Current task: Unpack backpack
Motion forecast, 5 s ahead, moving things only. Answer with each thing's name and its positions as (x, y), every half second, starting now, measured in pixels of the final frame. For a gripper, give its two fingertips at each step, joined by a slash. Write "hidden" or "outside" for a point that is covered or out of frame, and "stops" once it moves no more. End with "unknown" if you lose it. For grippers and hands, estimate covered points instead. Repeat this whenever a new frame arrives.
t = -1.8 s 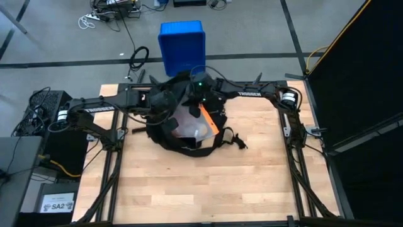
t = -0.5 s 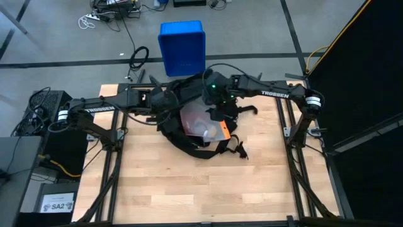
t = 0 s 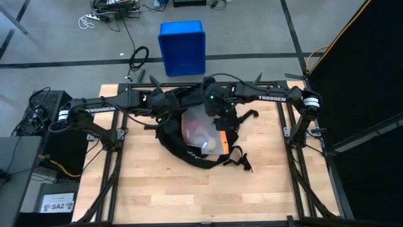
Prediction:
black backpack: (197, 124) (201, 124) (206, 122) (211, 119) (214, 117) (214, 117) (214, 116) (214, 116) (214, 115) (214, 113) (214, 109)
translucent pouch with orange strip: (204, 129) (209, 130) (213, 128) (217, 126) (219, 124) (219, 123) (218, 122) (218, 122) (218, 122) (217, 119) (217, 116)
robot's left gripper: (174, 111)/(174, 111) (174, 115)/(174, 115) (174, 115)/(174, 115) (192, 129)/(192, 129) (214, 146)/(211, 153) (213, 144)/(210, 150) (209, 142)/(209, 142) (202, 138)/(202, 138) (210, 141)/(208, 146) (207, 134)/(203, 144) (205, 132)/(205, 132)
robot's right gripper: (214, 121)/(213, 111) (217, 124)/(217, 115) (221, 115)/(221, 106) (221, 105)/(223, 97) (221, 106)/(222, 98) (220, 106)/(222, 99) (220, 106)/(221, 99) (213, 105)/(215, 98) stops

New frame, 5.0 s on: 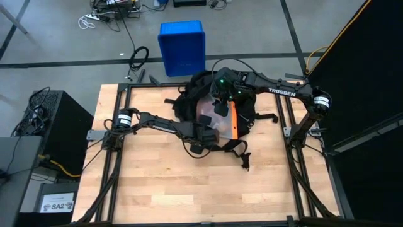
black backpack: (214, 109) (210, 119) (205, 129) (205, 129) (205, 129) (205, 129) (204, 125) (205, 132) (204, 136) stops
translucent pouch with orange strip: (217, 116) (213, 125) (210, 134) (210, 134) (210, 134) (209, 134) (207, 130) (210, 132) (207, 135) stops
robot's left gripper: (205, 132)/(205, 132) (199, 152)/(199, 152) (194, 154)/(194, 155) (211, 172)/(209, 178) (213, 162)/(209, 174) (209, 156)/(206, 165) (204, 154)/(204, 154) (204, 150)/(204, 150) (188, 140)/(188, 140) (185, 145)/(185, 145) (184, 153)/(184, 153)
robot's right gripper: (213, 104)/(214, 97) (210, 113)/(210, 106) (206, 125)/(206, 118) (208, 123)/(208, 116) (209, 124)/(208, 117) (208, 124)/(208, 116) (208, 123)/(207, 116) (208, 124)/(207, 117) (213, 124)/(211, 116) (225, 142)/(222, 134) (230, 160)/(229, 153)

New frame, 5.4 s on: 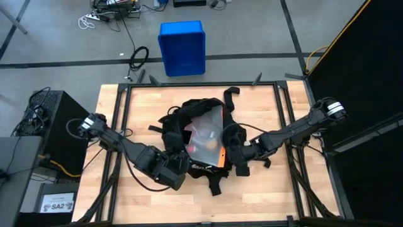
robot's left gripper: (184, 153)/(184, 153) (178, 151)/(178, 151) (178, 154)/(177, 159) (176, 143)/(176, 154) (201, 162)/(200, 172) (203, 164)/(204, 172) (198, 158)/(198, 162) (209, 152)/(209, 152) (204, 142)/(204, 142) stops
robot's right gripper: (231, 160)/(230, 152) (222, 153)/(222, 146) (217, 142)/(217, 134) (213, 141)/(213, 133) (228, 136)/(228, 128) (240, 152)/(239, 144) (232, 145)/(233, 138) (243, 145)/(245, 138) (235, 158)/(237, 150) (233, 157)/(236, 146) (240, 159)/(243, 147)

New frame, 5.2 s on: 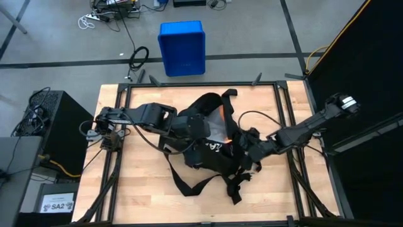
black backpack: (205, 137) (202, 140) (201, 137) (201, 136) (200, 136) (200, 136) (201, 142) (205, 148) (207, 150) stops
robot's left gripper: (207, 140)/(207, 140) (205, 141)/(205, 141) (215, 141)/(215, 141) (229, 137)/(230, 142) (225, 135)/(227, 141) (224, 139)/(225, 141) (198, 127)/(198, 127) (190, 126)/(190, 126) (165, 128)/(165, 128) (141, 134)/(141, 134) (151, 125)/(153, 127)
robot's right gripper: (234, 154)/(238, 142) (230, 153)/(230, 152) (236, 142)/(236, 142) (234, 140)/(234, 140) (234, 141)/(234, 141) (234, 142)/(234, 142) (238, 151)/(238, 151) (249, 163)/(249, 163) (254, 162)/(254, 161) (257, 159)/(257, 159) (251, 154)/(252, 151)

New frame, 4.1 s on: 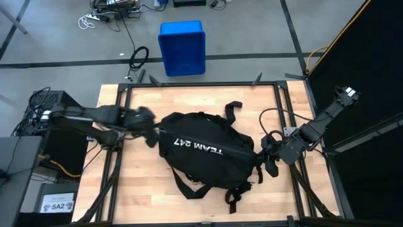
black backpack: (207, 151) (207, 151) (207, 152) (207, 153) (206, 148) (206, 127) (209, 113) stops
robot's left gripper: (156, 129)/(156, 129) (141, 133)/(141, 133) (152, 119)/(154, 123) (166, 121)/(166, 127) (170, 158)/(170, 158) (172, 127)/(172, 127) (187, 106)/(187, 106) (169, 80)/(169, 80) (151, 103)/(151, 103) (155, 115)/(155, 115) (155, 114)/(155, 114)
robot's right gripper: (254, 161)/(254, 161) (256, 158)/(256, 158) (249, 152)/(251, 148) (232, 124)/(234, 114) (219, 169)/(219, 169) (223, 129)/(223, 129) (222, 105)/(222, 105) (237, 73)/(237, 73) (256, 100)/(256, 100) (255, 112)/(255, 112) (253, 115)/(253, 114)

